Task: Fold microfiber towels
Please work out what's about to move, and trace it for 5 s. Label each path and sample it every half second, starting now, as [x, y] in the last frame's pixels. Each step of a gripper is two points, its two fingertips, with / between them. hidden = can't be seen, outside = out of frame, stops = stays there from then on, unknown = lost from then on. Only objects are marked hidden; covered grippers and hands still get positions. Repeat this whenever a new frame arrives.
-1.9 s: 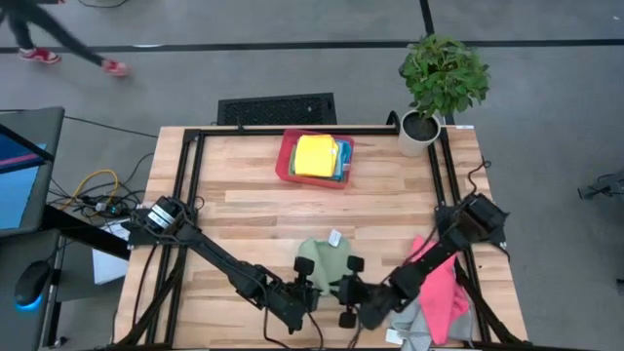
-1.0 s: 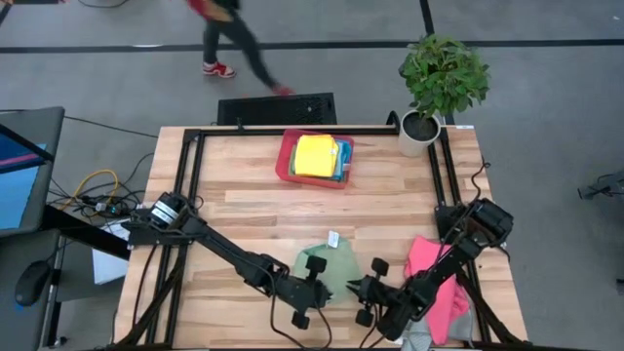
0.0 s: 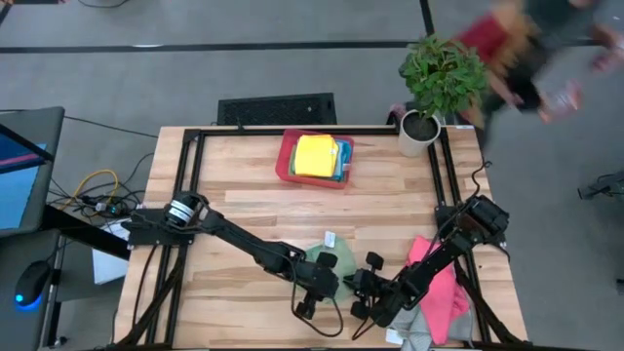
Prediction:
robot's left gripper: [332, 296]/[332, 297] [337, 291]/[337, 291] [342, 285]/[339, 294] [332, 277]/[328, 287] [302, 292]/[298, 302] [292, 291]/[290, 302] [291, 292]/[289, 302] [290, 291]/[288, 301] [290, 290]/[289, 301] [295, 287]/[293, 297] [303, 286]/[301, 296]
robot's right gripper: [344, 282]/[345, 278] [344, 283]/[345, 278] [344, 283]/[345, 278] [344, 283]/[345, 279] [344, 288]/[345, 280] [341, 303]/[339, 289] [337, 299]/[335, 282] [334, 300]/[332, 285] [333, 297]/[332, 287] [338, 294]/[338, 293] [343, 290]/[344, 289]

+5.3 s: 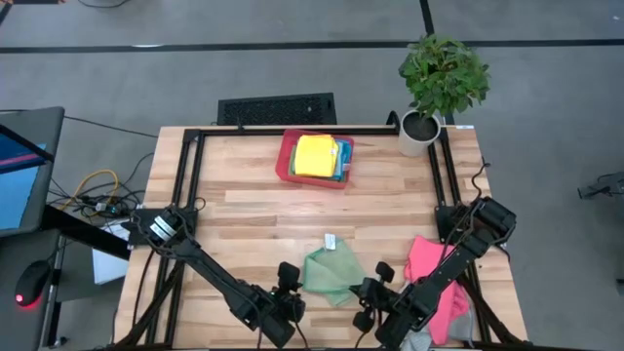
robot's left gripper: [302, 284]/[300, 293] [307, 284]/[301, 295] [312, 275]/[307, 285] [312, 279]/[312, 280] [322, 269]/[322, 269] [326, 264]/[325, 264] [328, 258]/[327, 260] [334, 251]/[333, 253] [333, 252]/[331, 257] [339, 262]/[338, 273] [339, 264]/[339, 269]
robot's right gripper: [350, 289]/[351, 287] [350, 288]/[350, 286] [349, 288]/[350, 286] [350, 288]/[351, 287] [352, 291]/[352, 289] [355, 289]/[356, 287] [359, 287]/[364, 279] [354, 294]/[358, 286] [356, 284]/[360, 278] [357, 285]/[361, 279] [360, 288]/[364, 282]

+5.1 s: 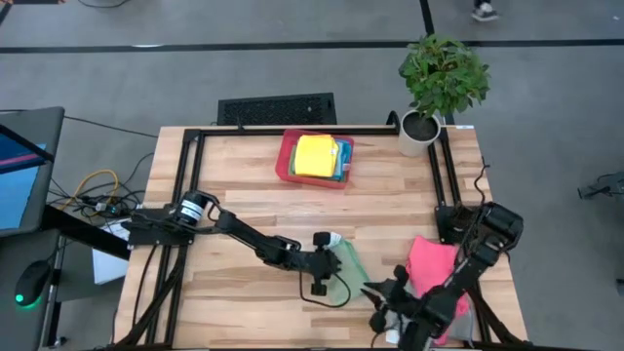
robot's left gripper: [339, 264]/[339, 269] [339, 263]/[339, 268] [347, 253]/[347, 258] [342, 245]/[343, 252] [330, 249]/[332, 255] [323, 253]/[326, 259] [324, 255]/[327, 263] [305, 235]/[314, 252] [294, 234]/[305, 248] [297, 242]/[308, 252] [305, 248]/[315, 257]
robot's right gripper: [360, 289]/[364, 282] [356, 288]/[360, 283] [356, 287]/[359, 282] [357, 287]/[360, 282] [354, 286]/[358, 280] [342, 296]/[345, 291] [346, 294]/[349, 289] [354, 297]/[359, 287] [383, 295]/[394, 288] [368, 287]/[381, 283] [360, 284]/[373, 281]

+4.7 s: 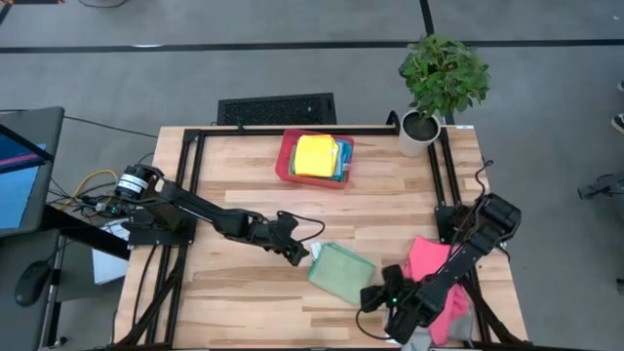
green microfiber towel: [340, 272] [340, 272] [340, 271] [339, 271] [338, 270] [337, 268] [337, 257] [329, 205] [318, 163] [317, 155] [317, 155]
robot's left gripper: [298, 244]/[308, 253] [310, 251]/[320, 259] [315, 252]/[324, 260] [316, 252]/[324, 260] [315, 251]/[322, 258] [319, 256]/[324, 261] [324, 252]/[325, 252] [317, 206]/[318, 206] [301, 157]/[301, 157] [302, 151]/[302, 151] [301, 147]/[306, 150]
robot's right gripper: [364, 290]/[377, 287] [357, 281]/[370, 278] [364, 286]/[376, 283] [359, 277]/[372, 275] [357, 276]/[369, 274] [357, 273]/[365, 272] [358, 264]/[359, 264] [351, 207]/[352, 207] [338, 161]/[339, 161] [338, 156]/[339, 156] [342, 157]/[346, 155]

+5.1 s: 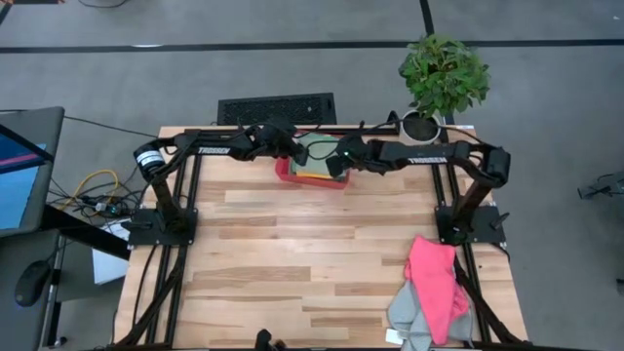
pink microfiber towel: [436, 286] [436, 286] [436, 286] [436, 286] [436, 286] [436, 286] [436, 286] [435, 287] [405, 275] [367, 260] [350, 250]
robot's left gripper: [301, 147]/[308, 151] [295, 132]/[305, 137] [306, 139]/[309, 143] [305, 148]/[305, 148] [309, 139]/[311, 142] [309, 203]/[309, 213] [321, 256]/[319, 271] [320, 263]/[319, 279] [321, 261]/[321, 276] [320, 255]/[322, 270] [316, 248]/[319, 259]
robot's right gripper: [341, 156]/[347, 154] [335, 145]/[347, 140] [331, 151]/[340, 147] [334, 153]/[342, 150] [348, 144]/[357, 139] [417, 229]/[424, 224] [424, 266]/[431, 259] [417, 273]/[430, 262] [404, 264]/[405, 263] [355, 253]/[355, 252] [355, 249]/[356, 248]

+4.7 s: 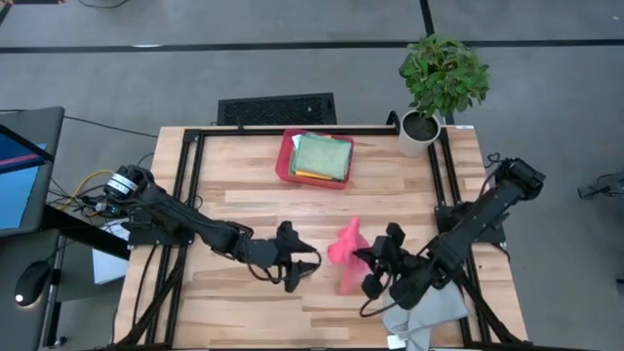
pink microfiber towel: [350, 253] [350, 248] [344, 243] [338, 239] [338, 240] [337, 240] [337, 244] [335, 254] [324, 268] [319, 273] [319, 273]
robot's left gripper: [317, 251]/[320, 265] [316, 243]/[319, 253] [320, 240]/[322, 248] [320, 238]/[322, 245] [321, 236]/[322, 244] [321, 235]/[323, 240] [322, 233]/[322, 236] [318, 254]/[319, 254] [300, 281]/[300, 281] [289, 292]/[289, 292] [286, 291]/[286, 291]
robot's right gripper: [354, 251]/[354, 251] [353, 247]/[354, 247] [347, 241]/[348, 240] [341, 238]/[342, 236] [341, 237]/[342, 236] [339, 237]/[340, 236] [340, 240]/[340, 238] [347, 246]/[351, 239] [337, 237]/[344, 223] [302, 249]/[304, 235] [295, 247]/[296, 234]

